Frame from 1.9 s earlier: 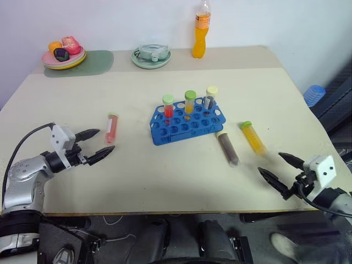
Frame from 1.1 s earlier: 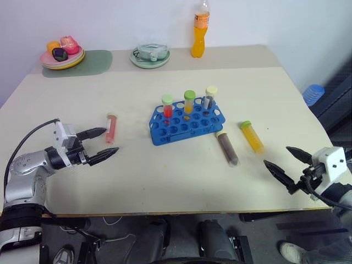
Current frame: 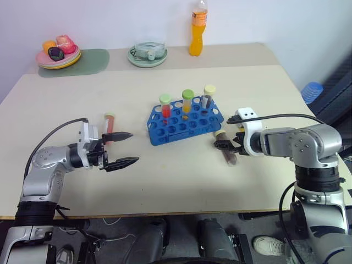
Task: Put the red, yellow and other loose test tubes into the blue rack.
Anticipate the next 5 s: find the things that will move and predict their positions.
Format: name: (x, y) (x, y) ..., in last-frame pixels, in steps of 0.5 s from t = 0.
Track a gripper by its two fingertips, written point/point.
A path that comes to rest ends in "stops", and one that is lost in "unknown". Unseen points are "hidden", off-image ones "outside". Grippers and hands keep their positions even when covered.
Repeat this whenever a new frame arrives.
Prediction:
brown test tube with cream cap: (226, 147) (227, 146) (205, 126) (209, 105) (208, 100) (210, 102) (208, 108) (207, 112) (209, 113) stops
yellow test tube with green cap: (250, 136) (246, 135) (247, 135) (246, 134) (245, 134) (246, 134) (244, 134) (242, 135) (244, 135) stops
red test tube with pale green cap: (108, 129) (104, 130) (106, 130) (104, 130) (103, 130) (103, 130) (102, 130) (100, 131) (102, 130) stops
left gripper: (133, 135)/(139, 158) (134, 137)/(140, 161) (135, 135)/(142, 159) (140, 132)/(148, 154) (140, 132)/(150, 154) (140, 134)/(149, 156) (141, 133)/(150, 156) (144, 134)/(153, 156) (148, 133)/(156, 155) (150, 134)/(159, 156) (151, 135)/(159, 157)
right gripper: (214, 144)/(233, 139) (218, 144)/(229, 139) (195, 123)/(206, 117) (201, 100)/(215, 96) (201, 95)/(214, 92) (203, 96)/(216, 94) (203, 102)/(219, 97) (209, 101)/(234, 89) (223, 116)/(246, 107) (231, 130)/(249, 124) (234, 135)/(248, 129)

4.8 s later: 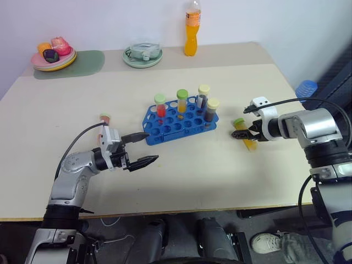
yellow test tube with green cap: (245, 135) (249, 136) (223, 125) (175, 106) (182, 107) (183, 113) (184, 117) (187, 117) stops
left gripper: (150, 134)/(159, 156) (152, 135)/(160, 157) (149, 133)/(158, 154) (142, 130)/(153, 148) (138, 132)/(150, 149) (136, 129)/(148, 145) (125, 114)/(140, 126) (106, 97)/(126, 100) (95, 102)/(118, 100) (92, 112)/(115, 111) (97, 121)/(115, 119)
right gripper: (232, 134)/(249, 128) (238, 135)/(248, 129) (213, 123)/(222, 117) (166, 101)/(179, 95) (174, 101)/(187, 97) (171, 109)/(189, 99) (178, 125)/(197, 110) (193, 136)/(210, 114) (193, 131)/(207, 103) (189, 137)/(201, 110) (191, 137)/(203, 111)

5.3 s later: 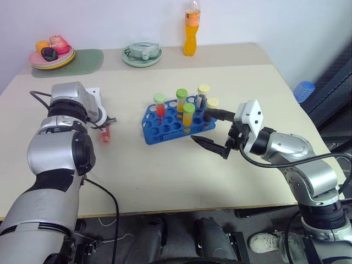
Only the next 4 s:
red test tube with pale green cap: (105, 128) (119, 120) (138, 109) (165, 113) (173, 113) (172, 113) (171, 114) (171, 120) (169, 122)
left gripper: (100, 126)/(110, 124) (115, 115)/(126, 117) (135, 100)/(147, 106) (161, 104)/(173, 110) (168, 105)/(180, 111) (168, 105)/(180, 110) (167, 106)/(179, 112) (166, 114)/(179, 118) (166, 106)/(183, 122)
right gripper: (191, 136)/(204, 111) (193, 137)/(206, 113) (195, 138)/(208, 116) (204, 137)/(220, 113) (207, 137)/(223, 113) (208, 136)/(224, 112) (208, 136)/(224, 112) (221, 146)/(237, 125) (226, 150)/(244, 129)

